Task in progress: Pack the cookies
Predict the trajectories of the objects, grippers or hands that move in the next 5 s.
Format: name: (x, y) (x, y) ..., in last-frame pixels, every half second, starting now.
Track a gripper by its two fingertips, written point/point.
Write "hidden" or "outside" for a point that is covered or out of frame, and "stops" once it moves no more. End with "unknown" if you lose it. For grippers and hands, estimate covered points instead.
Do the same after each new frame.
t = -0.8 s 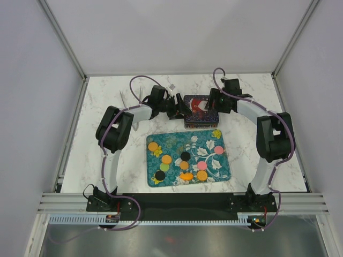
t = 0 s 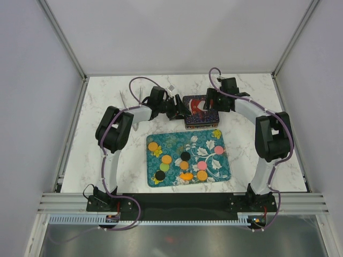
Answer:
dark blue Santa cookie tin: (200, 111) (197, 109) (196, 109) (195, 109) (194, 109) (193, 108) (193, 109) (195, 109) (195, 110) (190, 110) (185, 110)
robot's left gripper: (184, 118)/(191, 114) (183, 119)/(190, 114) (180, 111)/(187, 106) (170, 107)/(179, 101) (169, 105)/(178, 99) (173, 102)/(178, 99) (172, 105)/(176, 102) (174, 108)/(178, 105) (173, 111)/(176, 109) (166, 111)/(168, 110) (162, 115)/(166, 112)
robot's right gripper: (204, 108)/(218, 110) (199, 101)/(213, 103) (197, 101)/(211, 102) (197, 101)/(211, 102) (196, 101)/(210, 102) (195, 101)/(209, 101) (193, 100)/(207, 99) (193, 98)/(207, 97) (191, 98)/(205, 96) (189, 98)/(203, 97) (188, 98)/(202, 97)

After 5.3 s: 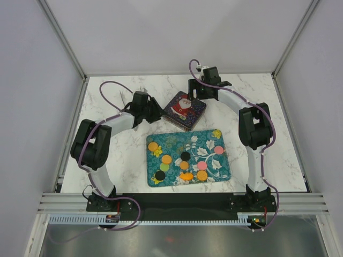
robot's left gripper: (160, 118)/(166, 114) (164, 109)/(167, 108) (174, 101)/(174, 101) (171, 105)/(171, 105) (176, 96)/(176, 96) (176, 111)/(176, 111) (177, 105)/(177, 105) (176, 109)/(176, 109) (175, 109)/(175, 109) (174, 102)/(175, 101) (160, 105)/(161, 104)
robot's right gripper: (188, 98)/(202, 97) (188, 98)/(202, 97) (193, 99)/(206, 100) (193, 100)/(206, 101) (193, 99)/(206, 100) (192, 99)/(205, 100) (193, 98)/(206, 100) (197, 97)/(210, 100) (198, 100)/(211, 103) (202, 91)/(215, 95) (209, 91)/(223, 94)

